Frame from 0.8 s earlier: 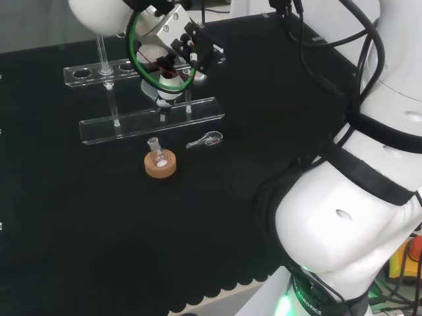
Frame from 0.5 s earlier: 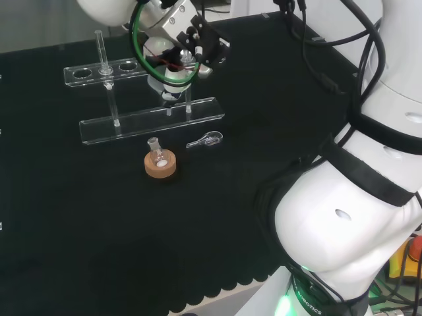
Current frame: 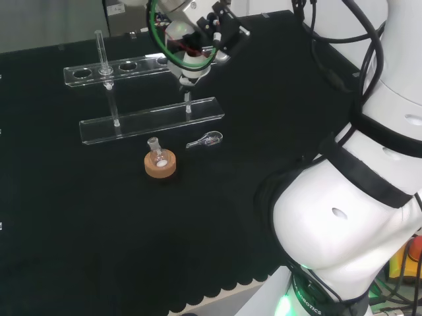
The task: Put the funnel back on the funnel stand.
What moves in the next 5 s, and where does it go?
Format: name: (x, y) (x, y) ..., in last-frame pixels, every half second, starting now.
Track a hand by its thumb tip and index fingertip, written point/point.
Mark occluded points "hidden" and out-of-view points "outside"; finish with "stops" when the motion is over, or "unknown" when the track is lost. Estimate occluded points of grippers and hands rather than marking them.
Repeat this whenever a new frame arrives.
translucent plastic funnel: (185, 72) (204, 51) (218, 34) (223, 21) (219, 20) (217, 24) (217, 28) (218, 33) (215, 37) (212, 39) (210, 41)
robot hand: (186, 88)/(181, 66) (200, 63)/(200, 42) (211, 45)/(214, 25) (215, 32)/(220, 12) (211, 30)/(216, 11) (209, 33)/(214, 15) (210, 37)/(215, 19) (210, 42)/(215, 23) (207, 48)/(212, 29) (204, 51)/(209, 31) (205, 53)/(205, 30)

